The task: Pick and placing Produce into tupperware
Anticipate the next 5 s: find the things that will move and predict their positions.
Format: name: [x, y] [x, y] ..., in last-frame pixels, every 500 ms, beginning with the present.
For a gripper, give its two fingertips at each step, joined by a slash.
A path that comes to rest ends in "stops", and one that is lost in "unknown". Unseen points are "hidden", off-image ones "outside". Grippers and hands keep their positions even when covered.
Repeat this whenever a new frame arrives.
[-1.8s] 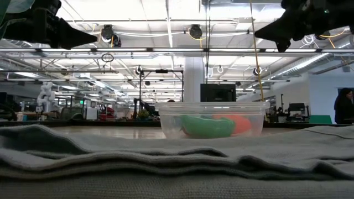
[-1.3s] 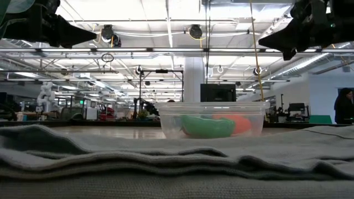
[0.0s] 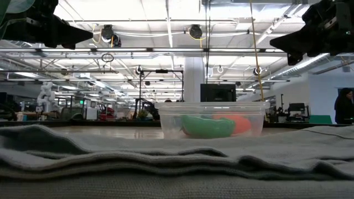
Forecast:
robot's left gripper: [92, 36]/[92, 36] [92, 36]/[92, 36] [92, 37]/[92, 37] [94, 41]/[94, 41] [111, 53]/[111, 53] [149, 66]/[149, 66] [168, 84]/[168, 84] [176, 93]/[176, 93] [184, 103]/[184, 103] [183, 107]/[183, 107] [181, 109]/[181, 109]
robot's right gripper: [271, 43]/[271, 43] [271, 43]/[271, 43] [270, 49]/[270, 49] [270, 49]/[270, 49] [270, 50]/[270, 50] [270, 52]/[270, 52] stops

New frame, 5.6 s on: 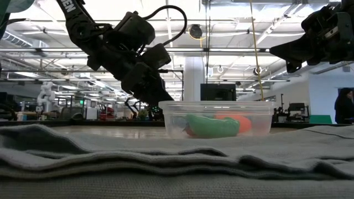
robot's left gripper: [181, 109]/[181, 109] [180, 110]/[180, 110] [180, 111]/[180, 111] [180, 82]/[180, 82] [148, 40]/[148, 40] [122, 43]/[122, 43] [110, 40]/[110, 40] [98, 38]/[98, 38] [92, 27]/[92, 27] [89, 18]/[89, 18] [79, 21]/[79, 21]

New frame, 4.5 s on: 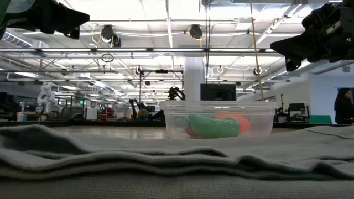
robot's left gripper: [89, 18]/[89, 18] [79, 21]/[79, 21] [78, 26]/[78, 26] [77, 27]/[77, 27] [74, 19]/[74, 19] [69, 25]/[69, 25] stops
robot's right gripper: [271, 48]/[271, 48] [271, 48]/[271, 48] [274, 41]/[274, 41] stops

